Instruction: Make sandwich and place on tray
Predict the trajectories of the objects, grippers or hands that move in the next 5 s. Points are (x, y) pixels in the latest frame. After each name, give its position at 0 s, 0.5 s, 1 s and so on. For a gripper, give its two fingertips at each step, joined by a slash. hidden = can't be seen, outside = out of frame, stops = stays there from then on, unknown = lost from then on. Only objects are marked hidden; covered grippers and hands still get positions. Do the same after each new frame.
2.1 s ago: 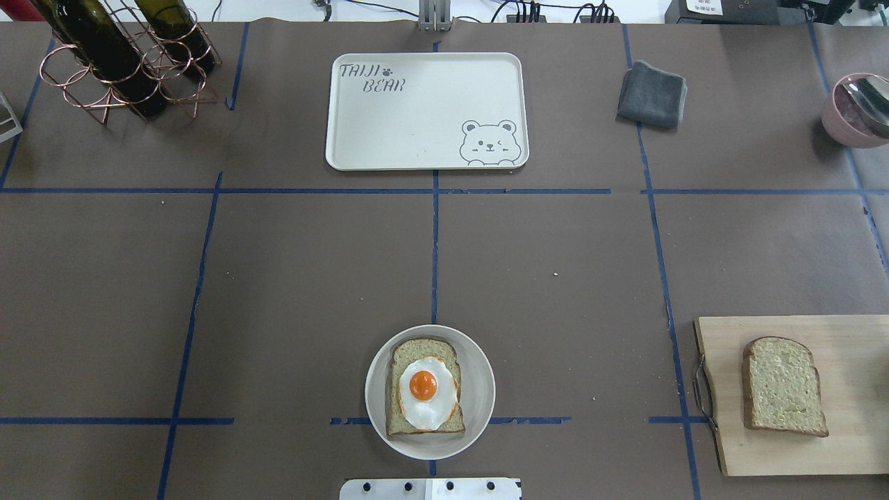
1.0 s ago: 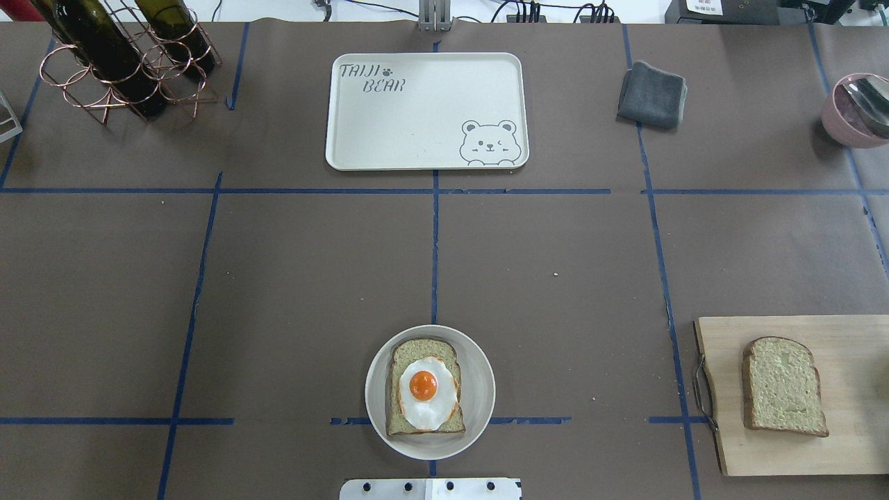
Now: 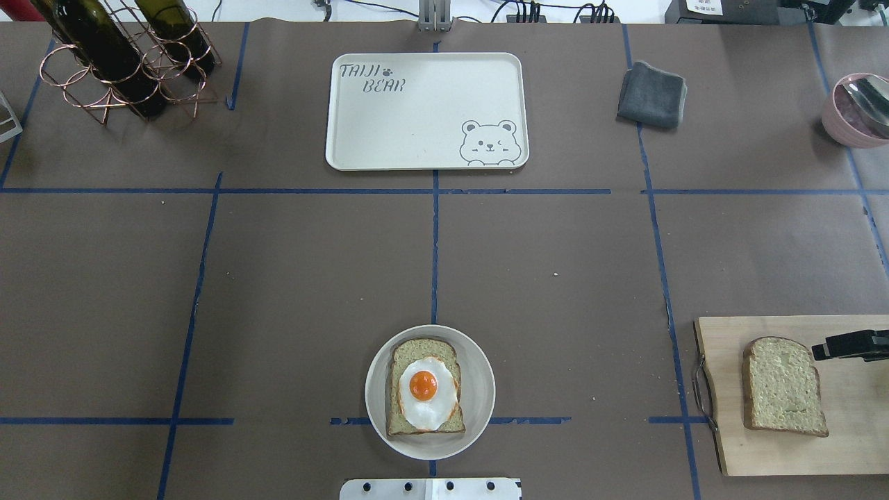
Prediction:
plain bread slice: (783, 386) (783, 386) (784, 386) (786, 386) (775, 386) (746, 387) (686, 374) (577, 354) (487, 374) (441, 394) (430, 393)
robot's right gripper: (817, 353)/(863, 354) (798, 367)/(840, 371) (790, 375)/(829, 378) (801, 380)/(812, 381) (804, 382)/(809, 382) (794, 386)/(798, 386) (725, 367)/(727, 367) (605, 339)/(607, 340) (509, 364)/(511, 364) (468, 384)/(470, 384) (459, 383)/(461, 383)

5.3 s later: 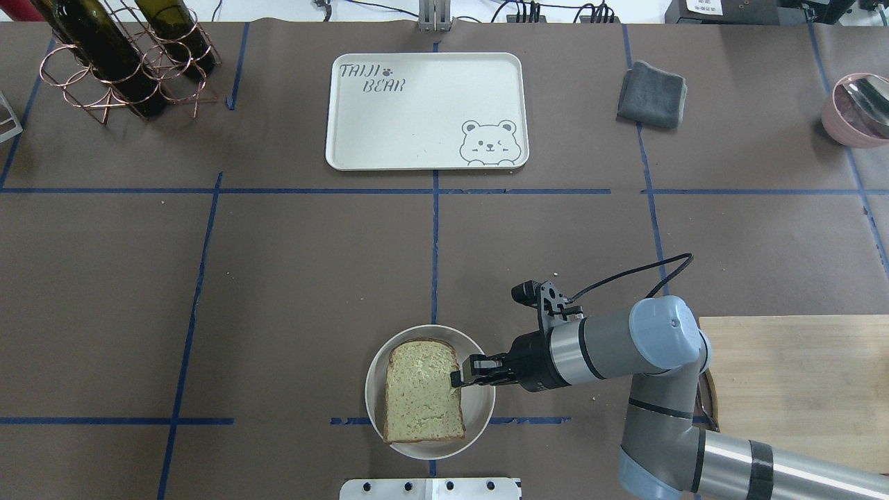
robot's left gripper: outside outside outside outside outside (79, 303)/(115, 303) (208, 363)/(251, 358) (310, 386)/(343, 381) (349, 407)/(368, 404) (359, 408)/(378, 405) (362, 408)/(378, 406)
robot's right gripper: (455, 379)/(458, 379) (457, 372)/(459, 373) (457, 371)/(460, 371) (451, 363)/(481, 367) (550, 355)/(584, 362) (646, 322)/(681, 336) (674, 314)/(708, 330) stops

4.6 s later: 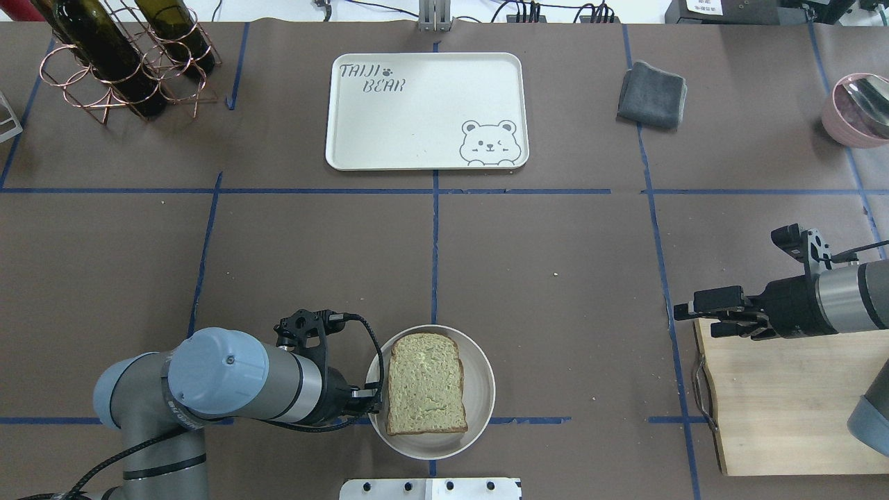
plain bread slice: (425, 383) (425, 383) (425, 383) (425, 383) (427, 384) (434, 384) (452, 380) (466, 331) (475, 239) (452, 147) (437, 109)
round white plate: (431, 392) (431, 392) (431, 392) (431, 392) (432, 392) (436, 394) (451, 389) (468, 339) (475, 247) (454, 156) (438, 119)
bread slice with egg: (425, 387) (425, 387) (425, 387) (425, 387) (427, 388) (432, 389) (448, 384) (464, 337) (473, 247) (451, 156) (436, 119)
robot's left gripper: (360, 408)/(378, 406) (364, 408)/(377, 406) (371, 407)/(379, 406) (372, 407)/(380, 406) (374, 406)/(380, 406) (378, 406)/(382, 405) (394, 404)/(397, 403) (416, 371)/(418, 370) (432, 281)/(434, 279) (423, 189)/(425, 187) (412, 154)/(413, 152)
robot's right gripper: (676, 314)/(710, 329) (676, 313)/(710, 329) (676, 313)/(710, 329) (676, 313)/(710, 329) (676, 314)/(710, 329) (675, 314)/(709, 329) (676, 314)/(710, 330) (682, 318)/(716, 334) (706, 332)/(738, 346) stops

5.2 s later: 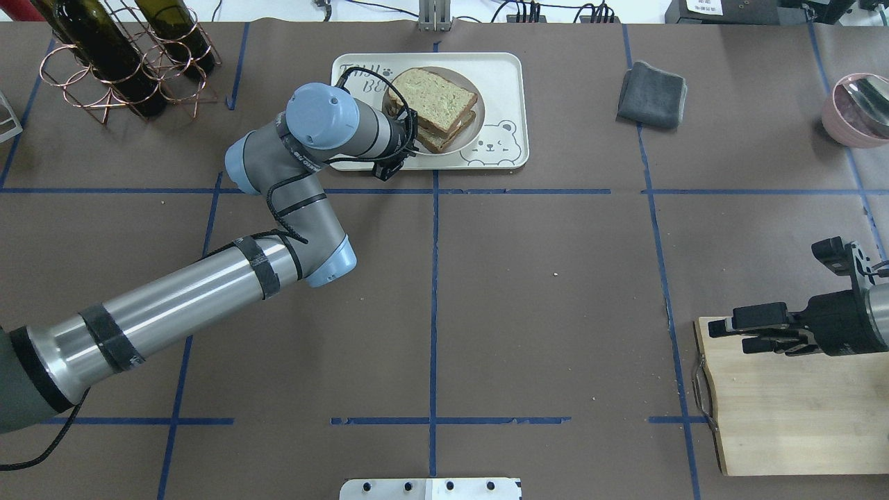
robot's left gripper: (412, 152)/(413, 150) (412, 149)/(414, 145) (410, 147)/(415, 137) (381, 160)/(386, 150) (315, 206)/(326, 196) (197, 259)/(213, 256) (33, 249)/(50, 255) outside outside outside outside
robot's right gripper: (710, 330)/(742, 345) (710, 329)/(742, 344) (713, 326)/(745, 342) (728, 318)/(759, 335) (766, 310)/(797, 329) (822, 320)/(860, 328) outside outside outside outside outside

